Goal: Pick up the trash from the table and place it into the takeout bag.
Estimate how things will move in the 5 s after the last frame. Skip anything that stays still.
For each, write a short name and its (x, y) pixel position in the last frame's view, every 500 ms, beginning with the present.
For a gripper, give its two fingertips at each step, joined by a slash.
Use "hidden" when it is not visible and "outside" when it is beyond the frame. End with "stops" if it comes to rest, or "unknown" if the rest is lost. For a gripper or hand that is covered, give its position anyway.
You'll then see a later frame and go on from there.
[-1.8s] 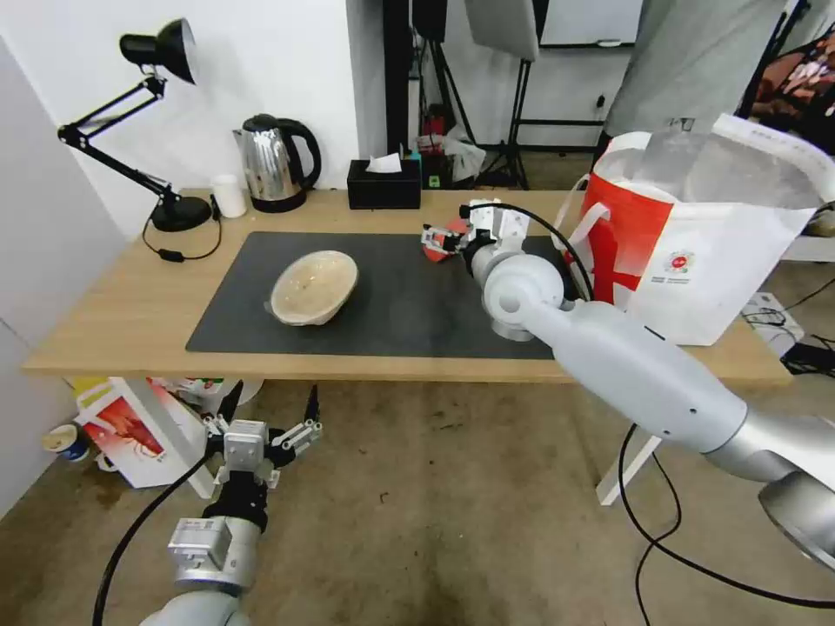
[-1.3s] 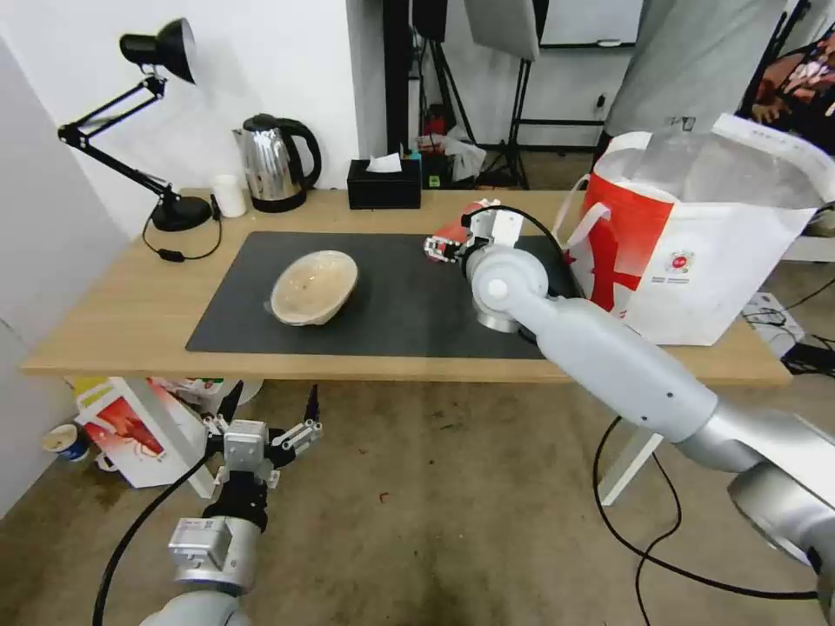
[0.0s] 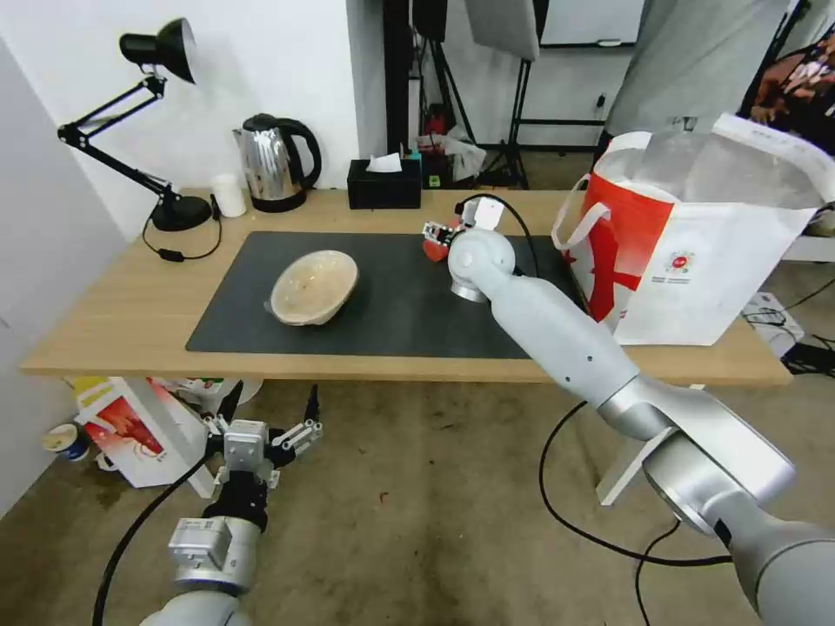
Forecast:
red drink cup with white lid: (461, 232) (461, 232) (461, 232) (461, 232) (461, 230) (462, 218) (462, 206) (459, 192) (435, 168) (442, 139) (492, 102)
robot's right gripper: (474, 241)/(431, 226) (474, 237)/(432, 221) (469, 239)/(428, 224) (464, 251)/(423, 235) (465, 249)/(427, 234) (453, 244)/(434, 236) (453, 241)/(438, 236) (463, 226)/(451, 223) (441, 210)/(429, 211) (455, 194)/(442, 197) (500, 165)/(488, 168)

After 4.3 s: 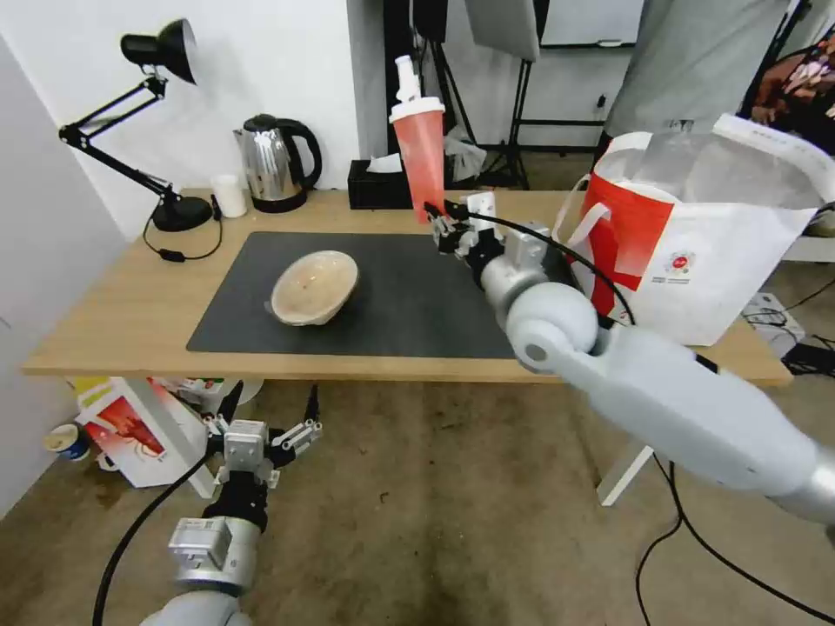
red drink cup with white lid: (421, 154) (472, 117) (522, 80) (613, 31) (692, 9) (720, 18) (695, 50) (702, 63) (707, 72) (700, 102) (675, 161)
robot's right gripper: (443, 200)/(431, 202) (480, 178)/(467, 180) (520, 149)/(508, 152) (614, 92)/(601, 94) (689, 63)/(675, 65) (720, 74)/(706, 75) (696, 106)/(684, 106) (700, 118)/(688, 118) (721, 111)/(701, 112) (748, 116)/(680, 118) (749, 121)/(668, 123)

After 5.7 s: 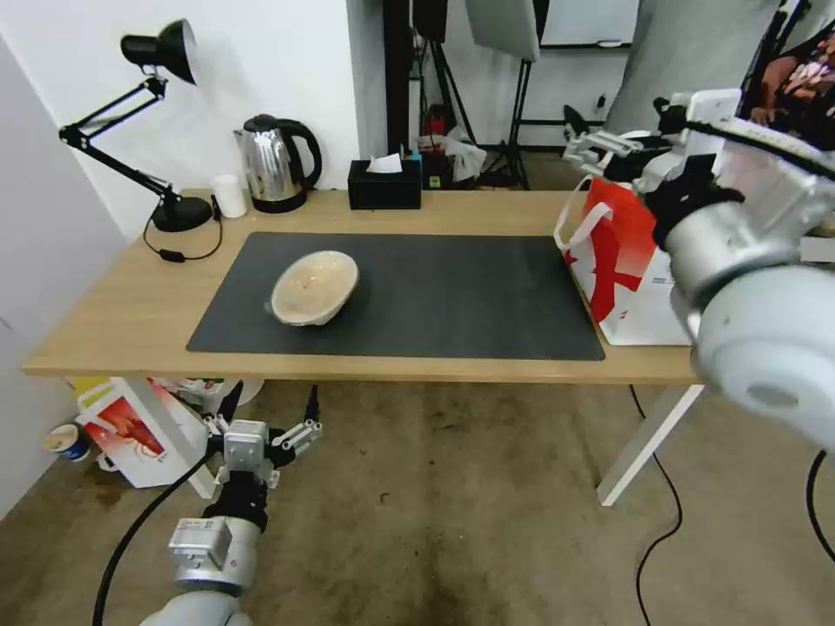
robot's right gripper: (654, 98)/(564, 105) (643, 134)/(549, 143) (710, 194)/(613, 191) (773, 221)/(662, 221) (751, 280)/(649, 283) (677, 356)/(584, 354) (651, 395)/(558, 396) (642, 402)/(551, 405) (647, 397)/(555, 399) stops

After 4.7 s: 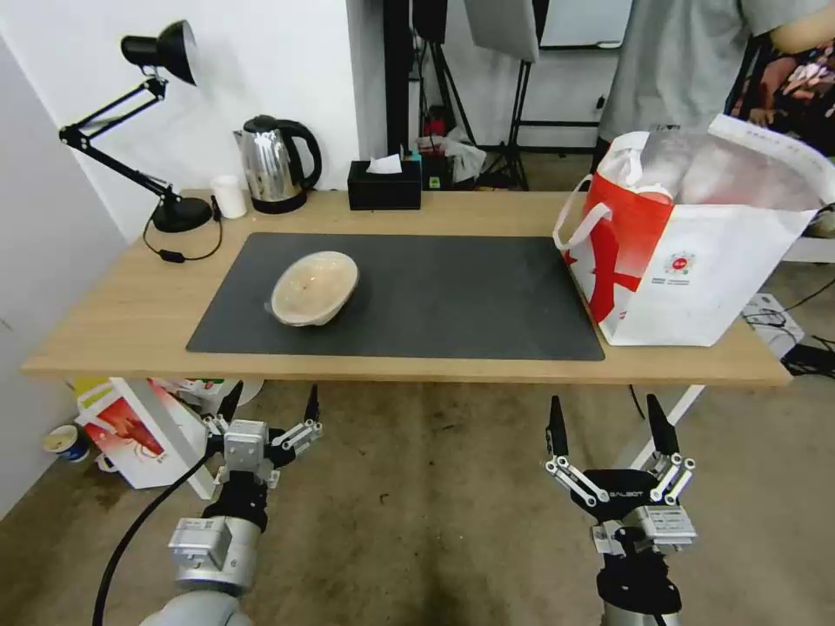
robot's left gripper: (244, 385)/(314, 388) (209, 370)/(280, 372) (42, 351)/(137, 346) outside/(83, 328) (39, 281)/(143, 297) (75, 247)/(173, 275) (112, 219)/(198, 253) (141, 216)/(216, 260) (157, 221)/(220, 280) (176, 214)/(230, 280) (195, 214)/(241, 282)

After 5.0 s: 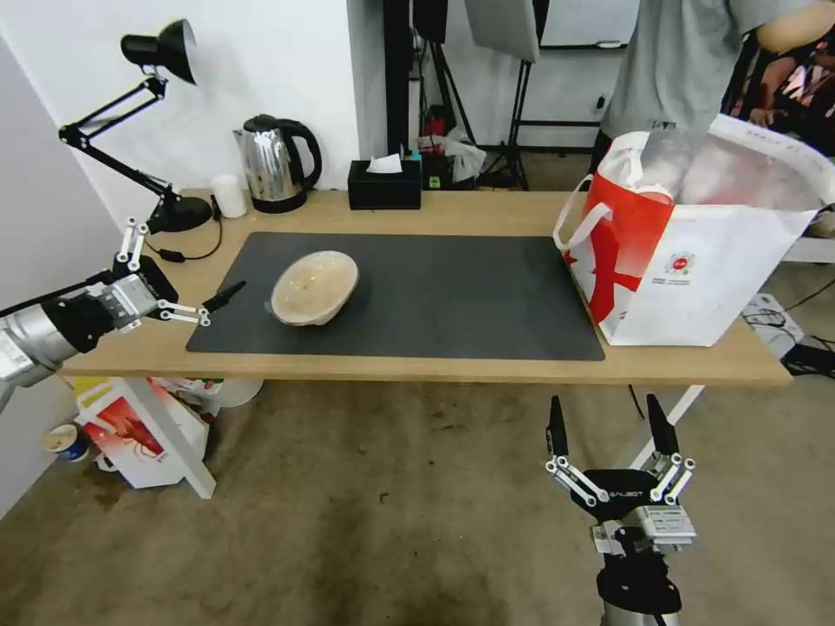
robot's left gripper: (195, 214)/(241, 282) (210, 238)/(244, 303) (238, 252)/(262, 314) (252, 254)/(272, 317) (263, 258)/(279, 320) (273, 267)/(285, 327) (265, 262)/(276, 321) (262, 253)/(274, 312) (273, 254)/(285, 312) (278, 262)/(288, 320) (272, 264)/(279, 323)

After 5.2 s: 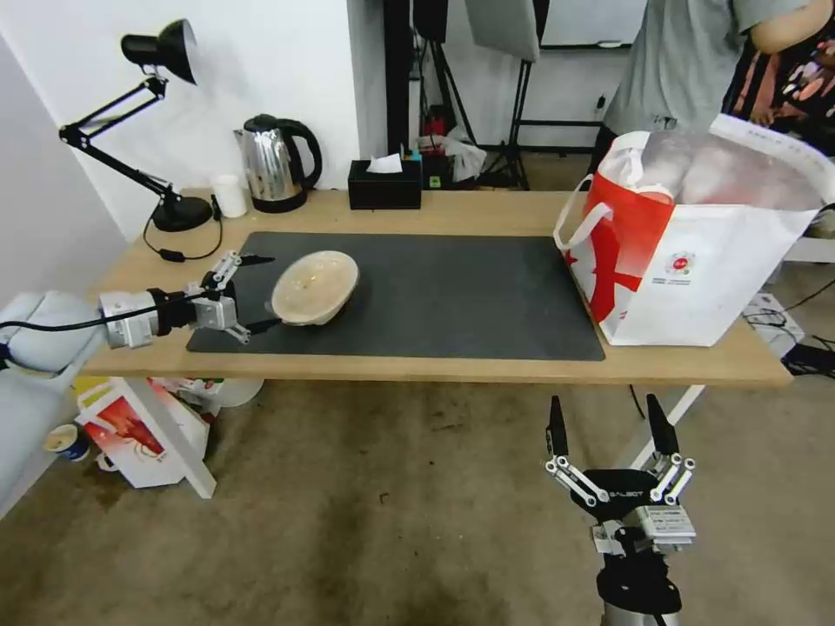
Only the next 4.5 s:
beige paper bowl: (314, 288) (314, 288) (314, 288) (314, 288) (314, 288) (314, 288) (313, 287) (314, 286) (320, 252) (334, 217)
robot's left gripper: (270, 261)/(278, 320) (277, 261)/(285, 318) (280, 269)/(286, 325) (285, 275)/(291, 330) (287, 282)/(291, 336) (290, 293)/(291, 325) (288, 311)/(288, 313) (292, 319)/(292, 319) (298, 287)/(298, 287) (295, 246)/(295, 246)

